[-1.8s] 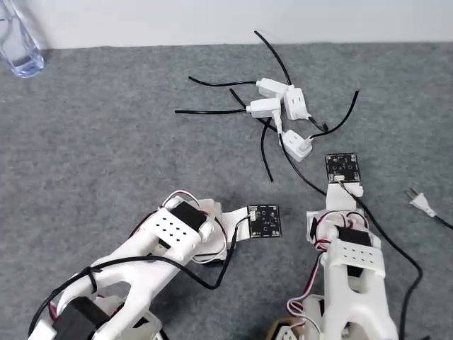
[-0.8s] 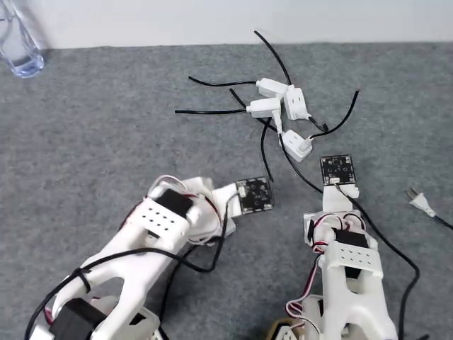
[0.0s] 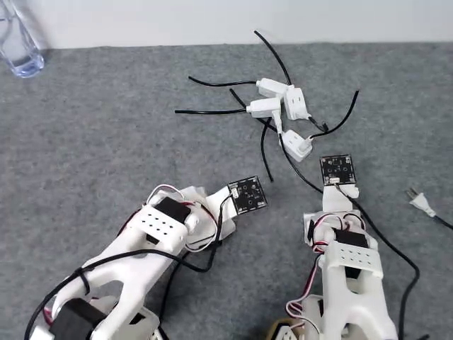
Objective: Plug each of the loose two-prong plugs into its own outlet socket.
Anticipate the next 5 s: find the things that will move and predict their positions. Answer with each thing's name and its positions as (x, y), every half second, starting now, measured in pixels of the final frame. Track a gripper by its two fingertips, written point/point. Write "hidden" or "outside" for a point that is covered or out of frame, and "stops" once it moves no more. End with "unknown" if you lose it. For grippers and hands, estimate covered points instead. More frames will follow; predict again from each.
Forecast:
white outlet socket with black cord: (217, 231) hidden hidden hidden hidden (219, 228) hidden (218, 220) (219, 219) (217, 221) (224, 240)
left gripper: (202, 222)/(216, 244) (203, 222)/(212, 247) (207, 224)/(203, 251) (206, 223)/(207, 259) (206, 220)/(209, 251) (207, 214)/(214, 237) (212, 198)/(219, 226) (209, 210)/(220, 237) (210, 210)/(220, 233) (212, 208)/(217, 231) (224, 227)/(218, 252)

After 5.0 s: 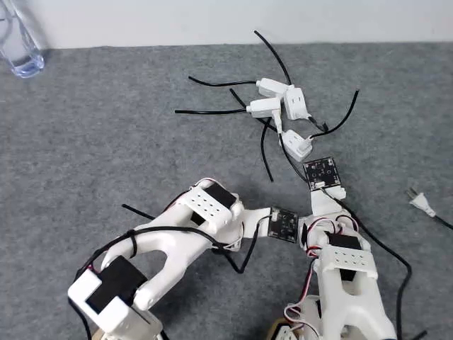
left gripper: (224, 227)/(218, 252) (225, 227)/(222, 256) (234, 215)/(236, 247) (239, 192)/(251, 224) (208, 190)/(233, 218) (144, 214)/(179, 240) (146, 220)/(168, 229) (150, 219)/(165, 222) (150, 217)/(163, 220) (152, 217)/(165, 220) (154, 218)/(166, 221)
right gripper: (335, 233)/(323, 235) (335, 233)/(323, 235) (334, 233)/(322, 235) (345, 229)/(333, 231) (385, 217)/(374, 221) (437, 199)/(427, 208) (451, 195)/(440, 208) (443, 198)/(430, 213) (434, 200)/(420, 217) (429, 200)/(419, 213) (421, 199)/(414, 210)

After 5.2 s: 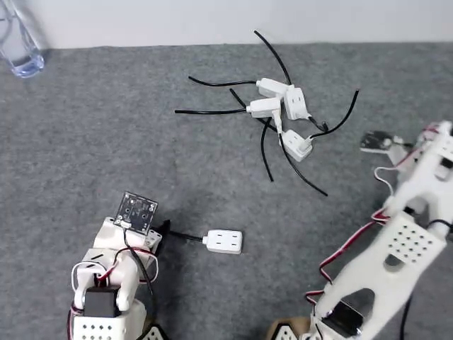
white two-prong plug with black cord: hidden (344, 188) (348, 194) (338, 211) (328, 227) (315, 232) (303, 235) (290, 237) stops
white socket with inserted plug: (266, 109) (264, 111) (258, 115) stops
white socket with inserted plug: (297, 144) (294, 145) (285, 153) stops
right gripper: (408, 197)/(402, 208) (348, 183)/(345, 195) (353, 190)/(348, 201) (342, 206)/(339, 217) (330, 221)/(330, 233) (318, 226)/(318, 238) (305, 229)/(305, 241) (292, 231)/(293, 243) stops

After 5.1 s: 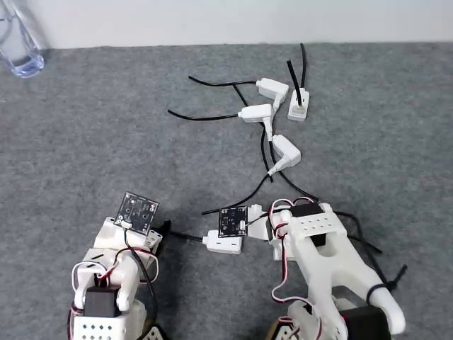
left gripper: (157, 218)/(170, 221) (157, 218)/(170, 221) (172, 208)/(199, 217) (184, 203)/(219, 217) (194, 205)/(227, 220) (195, 204)/(229, 218) (188, 199)/(224, 210) stops
right gripper: (289, 232)/(290, 244) (288, 237)/(290, 249) (294, 232)/(290, 242) (289, 229)/(282, 239) (268, 229)/(261, 239) (266, 225)/(260, 235) (267, 223)/(261, 233) (246, 220)/(240, 231) (239, 226)/(234, 236) (244, 225)/(238, 236) (251, 221)/(245, 231)

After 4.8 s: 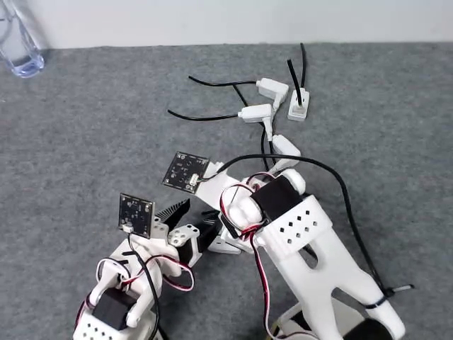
white two-prong plug with black cord: hidden hidden hidden (285, 239) (291, 248) (291, 255) (291, 257) (292, 259) (292, 260) (291, 263) hidden
right gripper: (248, 224)/(242, 234) (256, 216)/(250, 226) (264, 208)/(258, 218) (294, 226)/(288, 237) (314, 243)/(309, 256) (301, 249)/(298, 263) (296, 251)/(293, 265) (295, 253)/(292, 266) (295, 254)/(292, 266) (295, 257)/(292, 269) (290, 254)/(286, 266)

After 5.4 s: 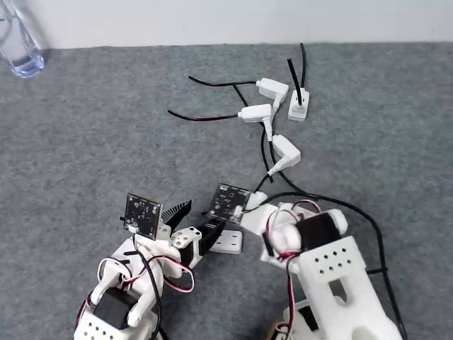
left gripper: (191, 200)/(228, 212) (191, 201)/(227, 212) (189, 200)/(225, 212) (189, 200)/(225, 212) (181, 199)/(217, 207) (137, 200)/(169, 202) (110, 206)/(139, 207) stops
right gripper: (284, 248)/(280, 259) (256, 239)/(252, 250) (246, 231)/(241, 242) (244, 227)/(239, 238) (249, 222)/(244, 232) (251, 215)/(245, 226) (240, 223)/(236, 234) (236, 230)/(233, 240) (233, 232)/(232, 243) (233, 233)/(231, 244) (238, 232)/(237, 243)

